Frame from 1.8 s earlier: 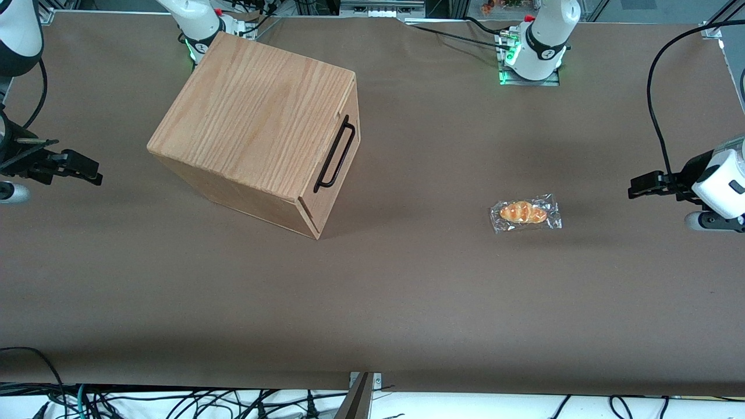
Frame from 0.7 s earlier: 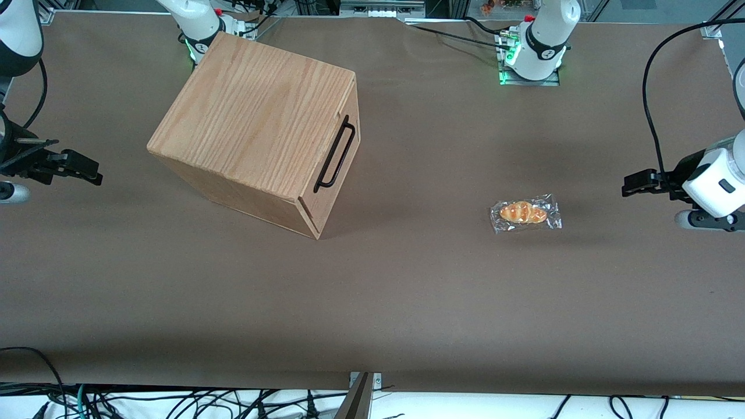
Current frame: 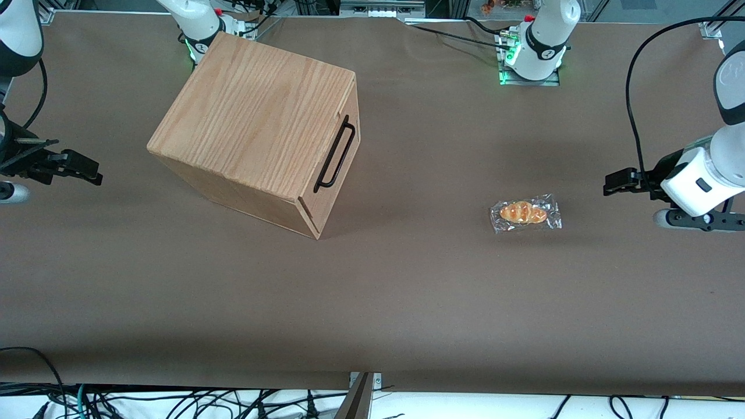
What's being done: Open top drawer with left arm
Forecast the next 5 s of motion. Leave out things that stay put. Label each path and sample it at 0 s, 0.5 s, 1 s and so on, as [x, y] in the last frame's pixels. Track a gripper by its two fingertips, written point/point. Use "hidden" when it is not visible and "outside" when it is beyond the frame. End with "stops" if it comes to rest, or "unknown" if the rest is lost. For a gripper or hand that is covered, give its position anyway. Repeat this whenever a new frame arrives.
gripper: [606, 191]/[650, 194] [603, 191]/[646, 194] [604, 191]/[648, 193] [569, 187]/[612, 188] [516, 175]/[558, 175] [463, 170]/[504, 169] [421, 171]/[461, 168] [395, 165]/[435, 164] [374, 167]/[412, 167] [359, 166]/[396, 167] [348, 164]/[385, 166]

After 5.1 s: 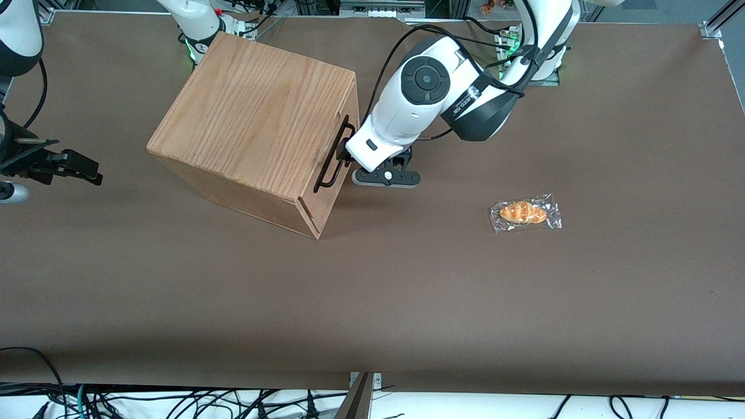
wooden top drawer with black handle: [275, 139] [275, 139] [275, 139] [275, 139] [275, 139] [275, 139] [279, 140] [289, 144] [303, 148] [310, 150] [317, 153]
gripper: [347, 163]/[384, 166] [343, 163]/[379, 167] [340, 160]/[376, 166] [339, 158]/[374, 165] [338, 158]/[373, 164] [339, 158]/[373, 165] [344, 158]/[378, 165] [355, 161]/[390, 169] [370, 166]/[405, 174] [378, 168]/[413, 176] [383, 171]/[418, 179]

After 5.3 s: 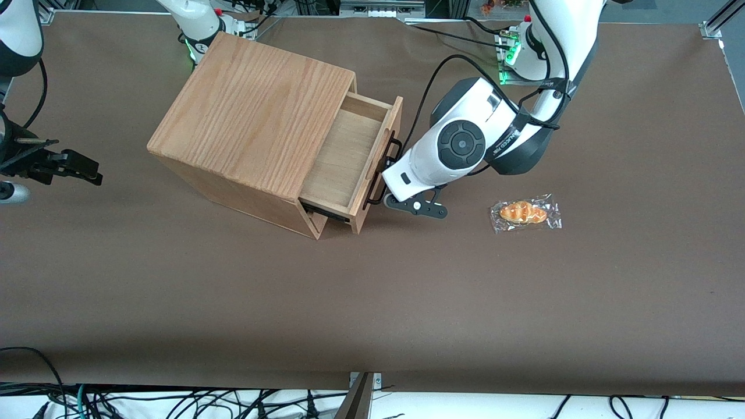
gripper: [388, 173]/[423, 182] [389, 173]/[423, 183] [388, 173]/[423, 182] [388, 175]/[423, 182] [386, 177]/[421, 184] [386, 177]/[421, 184] [387, 177]/[422, 184] [395, 179]/[430, 186] [400, 180]/[435, 187] [407, 177]/[443, 184] [445, 186]/[484, 189]

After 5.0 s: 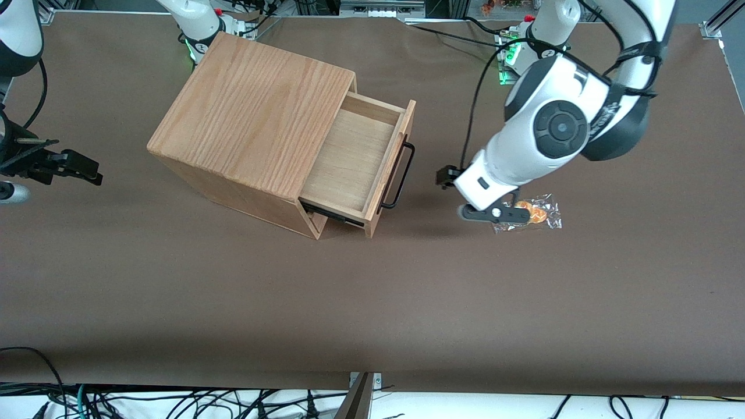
gripper: [443, 185]/[482, 189] [513, 204]/[555, 201] [535, 211]/[577, 205] [572, 220]/[614, 215] [595, 220]/[639, 216] [615, 220]/[661, 218] [628, 219]/[673, 219] [625, 218]/[670, 218] [624, 215]/[668, 216] [623, 213]/[667, 214] [623, 208]/[668, 209]

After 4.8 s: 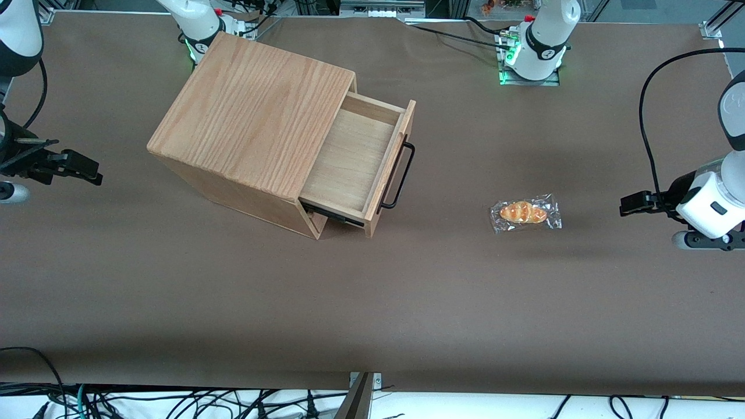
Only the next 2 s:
gripper: [624, 212]/[668, 212] [624, 204]/[668, 205] [631, 196]/[675, 198] stops

